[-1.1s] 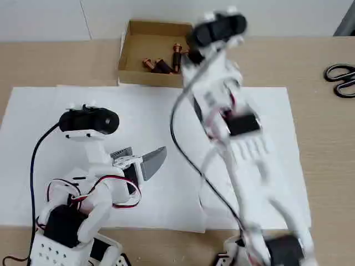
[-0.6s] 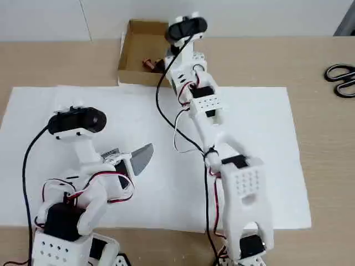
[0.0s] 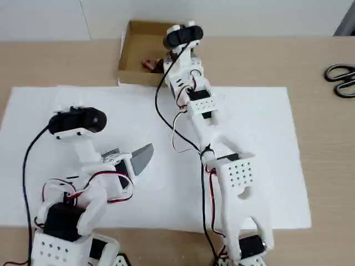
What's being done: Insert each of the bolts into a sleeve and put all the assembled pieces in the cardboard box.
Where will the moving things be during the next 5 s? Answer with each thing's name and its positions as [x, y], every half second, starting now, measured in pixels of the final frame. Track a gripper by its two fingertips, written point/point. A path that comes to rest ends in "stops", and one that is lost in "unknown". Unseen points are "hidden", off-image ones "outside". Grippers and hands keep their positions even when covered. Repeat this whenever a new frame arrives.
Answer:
left gripper: [118, 149]/[152, 144] [113, 134]/[149, 129] [89, 151]/[128, 152] [96, 154]/[133, 154] [110, 161]/[143, 158] [100, 163]/[129, 153] [95, 167]/[123, 156] stops
right gripper: [165, 60]/[178, 57] [172, 32]/[192, 29] [219, 53]/[259, 50] [259, 140]/[298, 140] [247, 156]/[283, 157] [234, 169]/[268, 170] [229, 177]/[261, 179] stops

